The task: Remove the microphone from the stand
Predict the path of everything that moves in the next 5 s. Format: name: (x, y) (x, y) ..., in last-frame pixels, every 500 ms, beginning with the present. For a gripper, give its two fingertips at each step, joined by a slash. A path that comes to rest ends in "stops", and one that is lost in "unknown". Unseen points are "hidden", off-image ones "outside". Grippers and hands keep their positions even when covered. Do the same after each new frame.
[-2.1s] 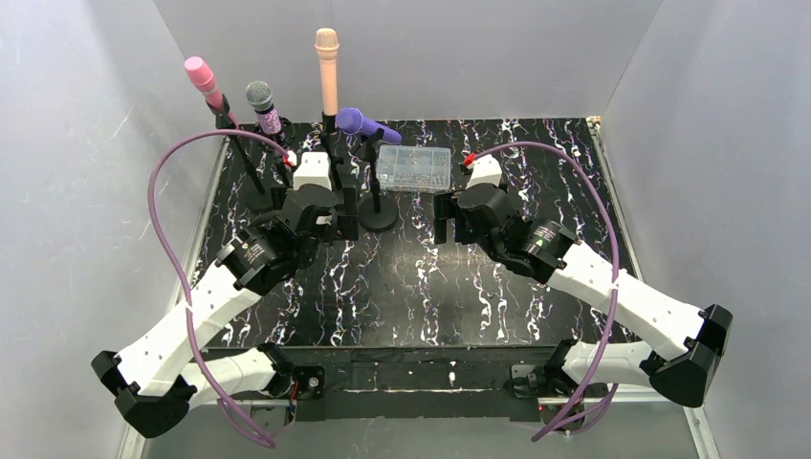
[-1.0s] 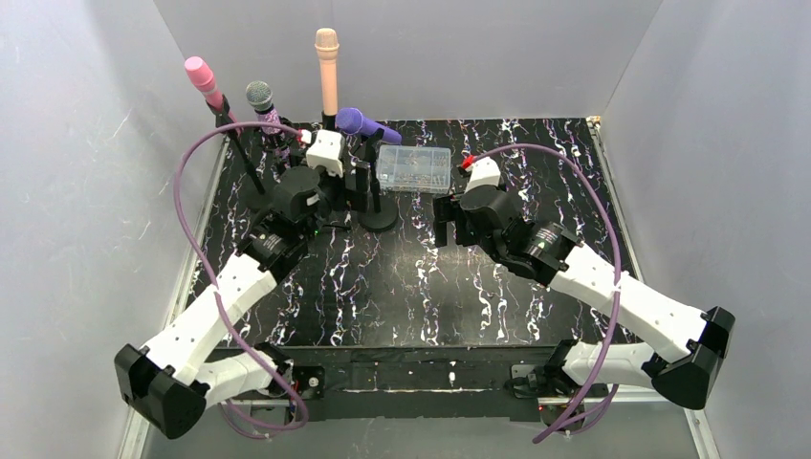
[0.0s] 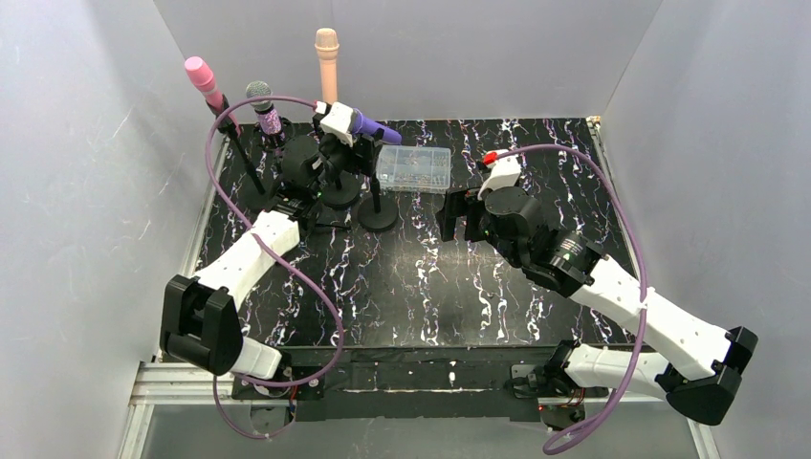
purple microphone: (367, 127) (367, 127) (371, 130) (383, 144) (395, 172) (408, 206) (408, 208) (409, 209) (409, 209) (409, 209) hidden
black round-base microphone stand: (376, 185) (376, 185) (379, 189) (390, 206) (407, 239) (411, 261) stops
robot's left gripper: (354, 126)/(380, 141) (365, 130)/(374, 135) (371, 133)/(379, 139) (379, 144)/(386, 150) (403, 184)/(407, 194) (410, 211)/(413, 221) (398, 193)/(412, 231) (379, 193)/(400, 232) (358, 209)/(384, 244) (362, 214)/(387, 249) (376, 208)/(398, 245)
robot's right gripper: (438, 214)/(478, 207) (438, 213)/(478, 207) (439, 211)/(480, 204) (435, 201)/(476, 191) (431, 203)/(472, 189) (434, 206)/(474, 191) (427, 213)/(465, 195) (417, 211)/(453, 187) (389, 232)/(422, 199) (370, 227)/(406, 194) (378, 215)/(405, 192)

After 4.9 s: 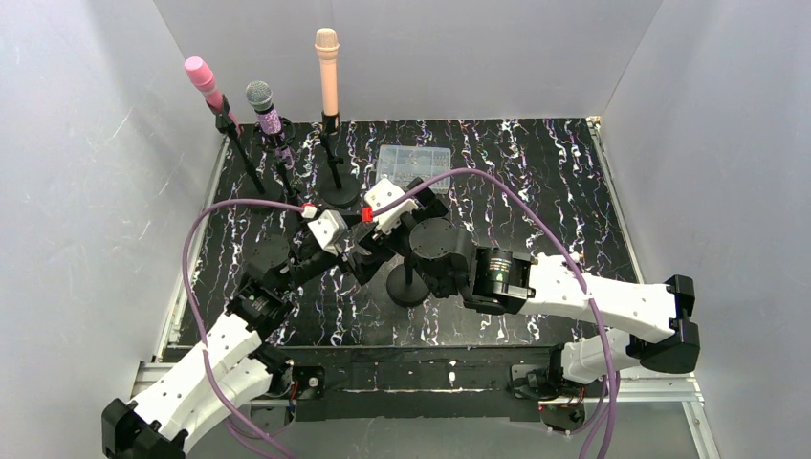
purple microphone: hidden hidden hidden hidden hidden (421, 184) (424, 188) (474, 163) (499, 180) stops
robot's left gripper: (370, 213)/(392, 249) (384, 211)/(403, 247) (391, 212)/(406, 246) (398, 221)/(403, 233) (399, 223)/(403, 231) (399, 223)/(403, 232) (392, 201)/(409, 240) (368, 179)/(395, 213) (344, 200)/(375, 225) (340, 218)/(368, 244) (339, 226)/(367, 251)
robot's right gripper: (374, 221)/(408, 190) (382, 212)/(402, 195) (383, 211)/(403, 194) (383, 211)/(403, 194) (384, 210)/(404, 194) (398, 192)/(421, 176) (412, 190)/(436, 175) (473, 141)/(496, 136) (485, 146)/(503, 145) (487, 153)/(503, 153) (486, 164)/(507, 166)

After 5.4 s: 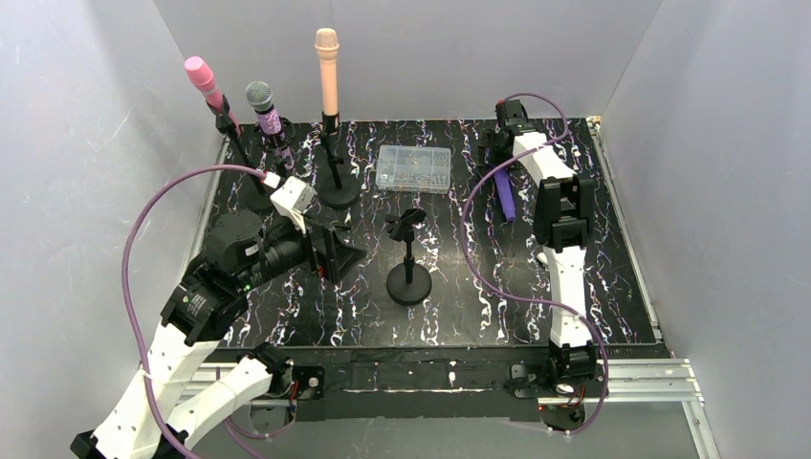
black round-base microphone stand: (408, 260) (408, 260) (408, 260) (408, 260) (408, 257) (409, 247) (410, 236) (408, 231) (405, 230) (406, 228) (413, 216)
robot's left gripper: (337, 227)/(366, 251) (337, 229)/(367, 249) (356, 241)/(382, 264) (390, 223)/(409, 253) (410, 222)/(422, 250) (421, 232)/(423, 237) (421, 213)/(423, 217) (417, 196)/(419, 199) (414, 198)/(417, 201) (411, 196)/(414, 199) (399, 185)/(418, 203)
robot's right gripper: (482, 166)/(510, 168) (488, 150)/(519, 154) (490, 139)/(525, 147) (464, 191)/(495, 198) (462, 191)/(490, 196) (460, 199)/(488, 201) (434, 234)/(453, 220) (400, 251)/(416, 228) (392, 243)/(408, 226) (394, 237)/(402, 230) (399, 235)/(407, 229)

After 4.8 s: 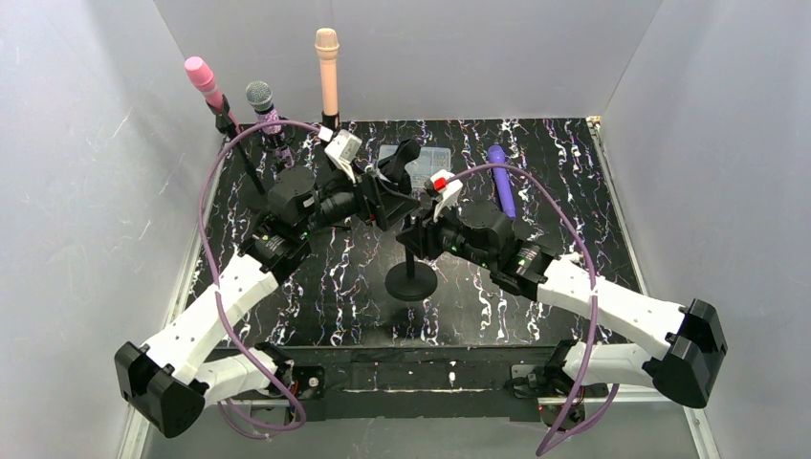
black round-base microphone stand: (408, 227) (414, 201) (412, 188) (409, 180) (409, 180) (412, 175) (418, 172) (419, 166) (414, 169) stops
robot's left gripper: (400, 185)/(419, 203) (378, 208)/(398, 229) (407, 214)/(419, 230) (418, 218)/(420, 219) (414, 219)/(416, 221) (416, 218)/(418, 220) (419, 211)/(430, 226) (429, 214)/(434, 219) (433, 215)/(436, 217) (432, 225)/(434, 227) (420, 217)/(423, 219)
robot's right gripper: (398, 235)/(406, 229) (406, 211)/(416, 206) (398, 195)/(409, 192) (401, 190)/(412, 187) (395, 192)/(406, 188) (402, 189)/(407, 184) (410, 175)/(416, 171) (403, 181)/(412, 178) (405, 177)/(412, 173) (405, 187)/(405, 177) (390, 183)/(413, 173)

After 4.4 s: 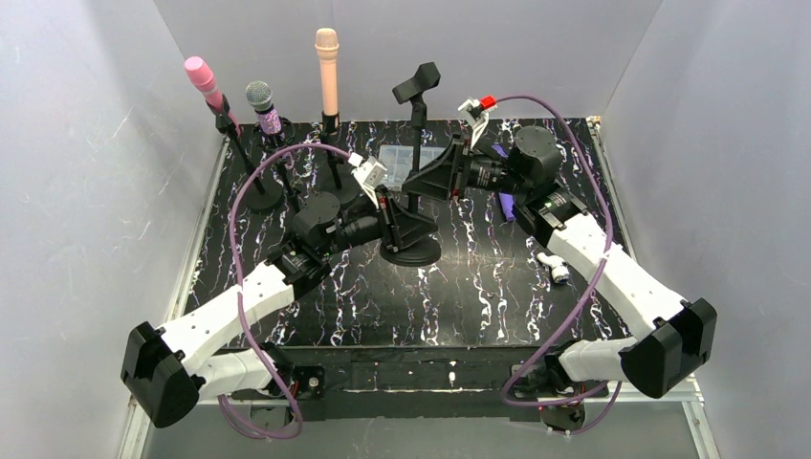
black round-base microphone stand: (413, 171) (410, 172) (407, 172) (407, 175) (410, 181) (407, 205) (409, 206) (414, 204) (418, 203) (425, 203) (440, 207)
robot's left gripper: (434, 221)/(436, 223) (422, 215)/(424, 218) (422, 215)/(425, 217) (424, 215)/(427, 217) (428, 224)/(430, 227) (427, 231)/(429, 235) (431, 226)/(433, 229) (433, 222)/(436, 225) (433, 219)/(435, 223) (420, 206)/(444, 231) (395, 211)/(425, 232)
robot's right gripper: (405, 183)/(407, 178) (407, 169)/(420, 155) (394, 177)/(417, 171) (402, 181)/(413, 178) (405, 190)/(410, 184) (415, 198)/(417, 174) (417, 191)/(432, 168) (396, 197)/(410, 186) (404, 188)/(419, 179) (415, 187)/(425, 182) (438, 193)/(448, 189)

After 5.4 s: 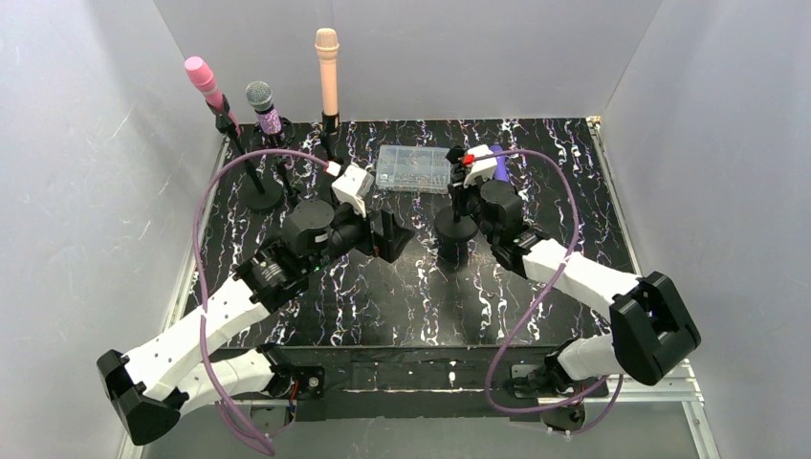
robot's left gripper: (382, 210)/(414, 231) (369, 218)/(401, 238) (365, 216)/(398, 237) (366, 214)/(399, 235) (354, 194)/(393, 210) (342, 158)/(385, 168) (331, 134)/(366, 139) (327, 117)/(358, 123) (320, 109)/(350, 115) (321, 111)/(346, 117) (332, 111)/(344, 114)
robot's right gripper: (450, 183)/(460, 180) (456, 177)/(465, 175) (454, 177)/(463, 174) (444, 182)/(476, 173) (451, 187)/(484, 181) (457, 208)/(489, 204) (454, 219)/(485, 215) (454, 224)/(484, 219) stops

